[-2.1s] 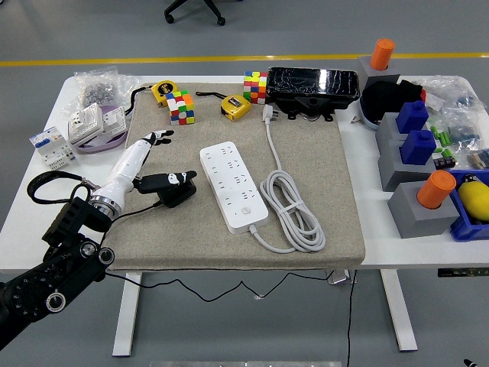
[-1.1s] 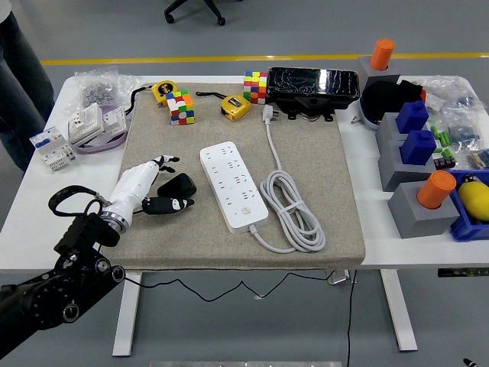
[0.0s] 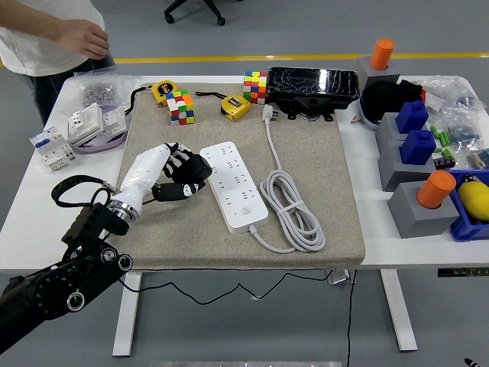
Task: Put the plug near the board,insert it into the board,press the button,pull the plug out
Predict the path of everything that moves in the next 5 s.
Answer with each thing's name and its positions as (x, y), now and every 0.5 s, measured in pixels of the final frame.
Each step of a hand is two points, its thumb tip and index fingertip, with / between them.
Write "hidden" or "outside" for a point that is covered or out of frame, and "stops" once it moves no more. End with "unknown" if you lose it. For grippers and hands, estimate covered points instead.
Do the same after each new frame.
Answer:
black power adapter plug: (192, 173) (212, 182) (210, 182) (207, 183) (206, 187) (206, 188) (206, 188) (206, 187) (207, 184) (210, 182) (211, 181)
left robot hand: (205, 183)/(192, 155) (223, 194)/(213, 164) (221, 194)/(212, 165) (218, 195)/(209, 167) (219, 198)/(211, 163) (220, 195)/(212, 154) (221, 194)/(211, 158) (223, 199)/(212, 172) (232, 199)/(222, 174) (239, 197)/(231, 172) (242, 192)/(233, 168)
human hand: (105, 34)/(109, 46) (151, 53)/(162, 62) (205, 113)/(218, 132) (209, 130)/(224, 148) (209, 130)/(224, 148) (209, 130)/(224, 148) (209, 131)/(224, 148) (210, 132)/(224, 150) stops

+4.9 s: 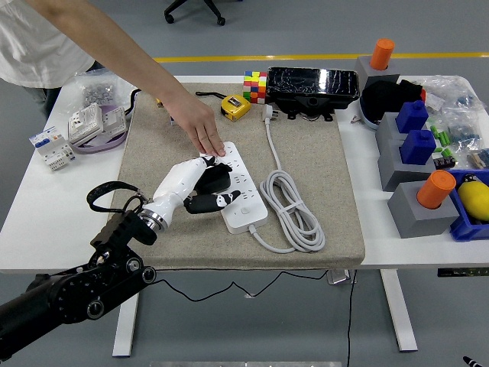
left robot hand: (240, 193)/(231, 169) (248, 189)/(240, 164) (257, 227)/(251, 206) (245, 242)/(246, 203) (243, 248)/(246, 208) (242, 248)/(246, 211) (255, 224)/(256, 194) (262, 200)/(262, 175) (258, 214)/(257, 187) (250, 237)/(250, 202) (248, 248)/(248, 209)

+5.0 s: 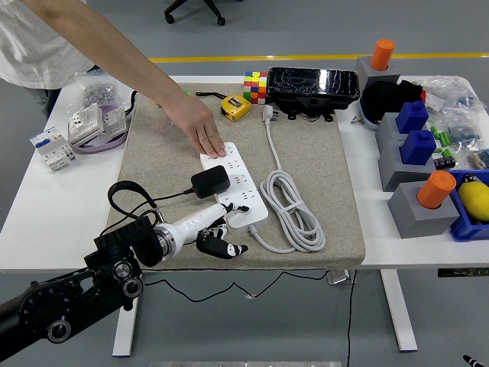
black power adapter plug: (210, 181) (210, 181) (210, 181) (210, 181) (210, 181) (206, 176) (196, 164) (184, 177) (180, 187) stops
left robot hand: (248, 248)/(248, 209) (253, 228)/(253, 190) (241, 159)/(238, 143) (229, 169)/(224, 150) (227, 188)/(215, 162) (224, 188)/(211, 162) (212, 174)/(200, 149) (200, 187)/(188, 162) (198, 195)/(183, 159) (183, 149)/(159, 113) (139, 99)/(122, 83)
human hand: (211, 134)/(225, 154) (211, 134)/(225, 154) (210, 134)/(225, 154) (211, 134)/(225, 154) (211, 134)/(225, 154) (211, 134)/(225, 154) (211, 134)/(225, 154) (153, 67)/(160, 83) (132, 31)/(139, 39) (4, 46)/(14, 52) outside

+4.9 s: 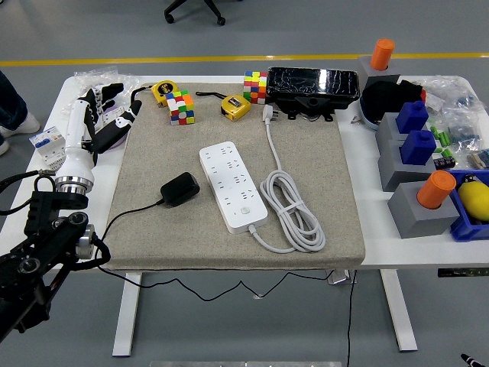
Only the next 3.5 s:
left robot hand: (140, 102)/(123, 86) (134, 89)/(117, 73) (133, 83)/(117, 66) (136, 85)/(121, 68) (136, 86)/(121, 70) (134, 83)/(119, 69) stops

